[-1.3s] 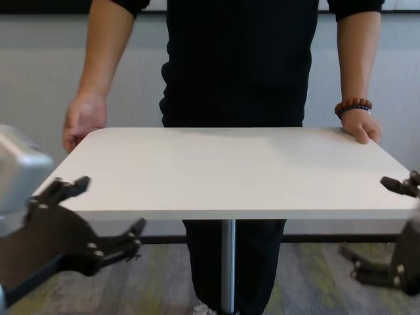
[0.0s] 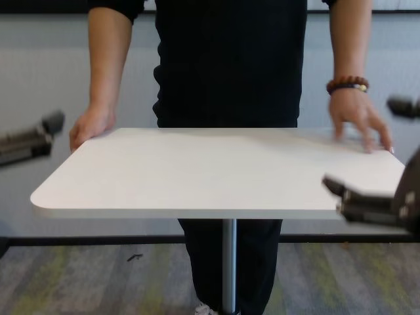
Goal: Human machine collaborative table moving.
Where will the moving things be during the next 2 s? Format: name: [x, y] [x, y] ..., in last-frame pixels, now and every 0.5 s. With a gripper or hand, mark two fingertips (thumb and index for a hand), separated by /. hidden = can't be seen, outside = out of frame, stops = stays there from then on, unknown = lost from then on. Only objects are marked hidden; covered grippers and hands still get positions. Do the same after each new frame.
left gripper: [0, 49]/[62, 114] [0, 80]/[57, 154] [0, 93]/[59, 170] [0, 91]/[60, 168] [0, 89]/[61, 166]
right gripper: [388, 102]/[324, 180] [372, 109]/[310, 191] [365, 120]/[305, 204] stops
hand on the right: [338, 138]/[369, 151] [324, 140]/[366, 151] [309, 135]/[366, 151] [304, 136]/[366, 150] [301, 138]/[365, 150]

